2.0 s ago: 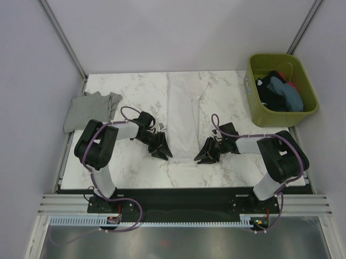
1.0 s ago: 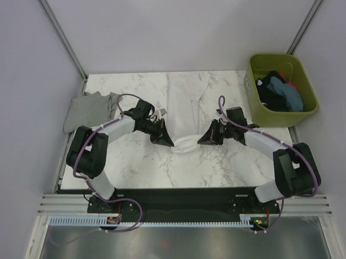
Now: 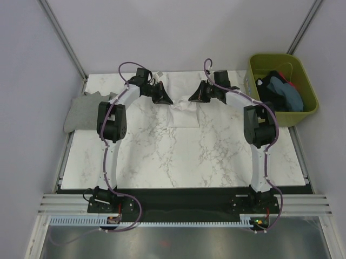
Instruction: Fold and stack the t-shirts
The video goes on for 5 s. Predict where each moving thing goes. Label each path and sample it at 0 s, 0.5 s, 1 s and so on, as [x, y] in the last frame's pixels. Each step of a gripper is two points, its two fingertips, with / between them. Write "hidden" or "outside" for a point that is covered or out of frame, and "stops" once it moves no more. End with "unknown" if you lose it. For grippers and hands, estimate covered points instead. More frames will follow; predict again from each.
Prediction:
white t-shirt: [184, 100] [184, 99] [184, 99] [184, 99] [184, 99] [184, 99] [182, 101] [182, 108] [183, 117] [180, 108] [180, 106]
robot's left gripper: [173, 103]/[173, 103] [167, 99]/[175, 96] [164, 124]/[172, 119] [168, 125]/[173, 120] [169, 124]/[172, 122] [171, 124]/[171, 124] [170, 125]/[170, 125] [170, 118]/[170, 118] [168, 113]/[168, 113] [160, 95]/[168, 92] [163, 91]/[169, 88]
robot's right gripper: [190, 100]/[190, 100] [191, 97]/[199, 99] [197, 123]/[205, 127] [195, 120]/[201, 124] [194, 121]/[199, 124] [195, 124]/[198, 126] [196, 124]/[196, 124] [200, 114]/[200, 114] [196, 107]/[196, 107] [186, 92]/[192, 95] [189, 89]/[197, 91]

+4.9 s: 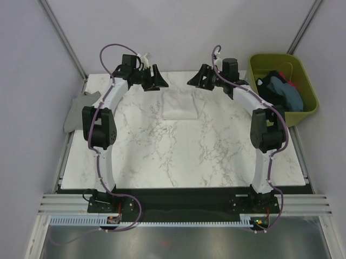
white t-shirt: [180, 106] [180, 107] [180, 107] [180, 107] [180, 107] [180, 107] [180, 107] [180, 107] [177, 108] [138, 106] [115, 106]
robot's left gripper: [160, 89]/[168, 86] [171, 109]/[174, 104] [173, 115]/[175, 109] [173, 115]/[176, 108] [163, 97]/[166, 91] [158, 108]/[163, 102] [163, 108]/[168, 102] [168, 108]/[168, 108] [167, 107]/[167, 107] [133, 96]/[133, 96] [102, 97]/[102, 97]
robot's right gripper: [188, 84]/[196, 87] [191, 103]/[199, 106] [199, 107]/[207, 111] [196, 105]/[203, 109] [194, 101]/[200, 105] [177, 99]/[183, 102] [179, 104]/[185, 108] [179, 104]/[185, 108] [187, 97]/[194, 99] [199, 88]/[208, 87] [200, 91]/[210, 90]

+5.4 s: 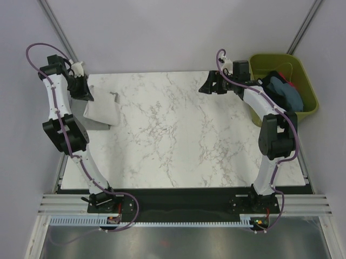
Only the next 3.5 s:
white t-shirt: [102, 107] [97, 106] [95, 107] [90, 106] [88, 106] [87, 106] stops
robot's left gripper: [93, 99]/[93, 99] [84, 99]/[84, 99] [77, 105]/[77, 105] [73, 105]/[73, 105] [72, 106]/[72, 106] [68, 106]/[72, 106] [75, 87]/[92, 89] [143, 85]/[158, 88]
robot's right gripper: [200, 91]/[210, 90] [200, 91]/[210, 90] [200, 93]/[210, 92] [200, 93]/[210, 92] [199, 93]/[208, 92] [198, 93]/[208, 93] [200, 94]/[212, 92] [219, 93]/[236, 93]

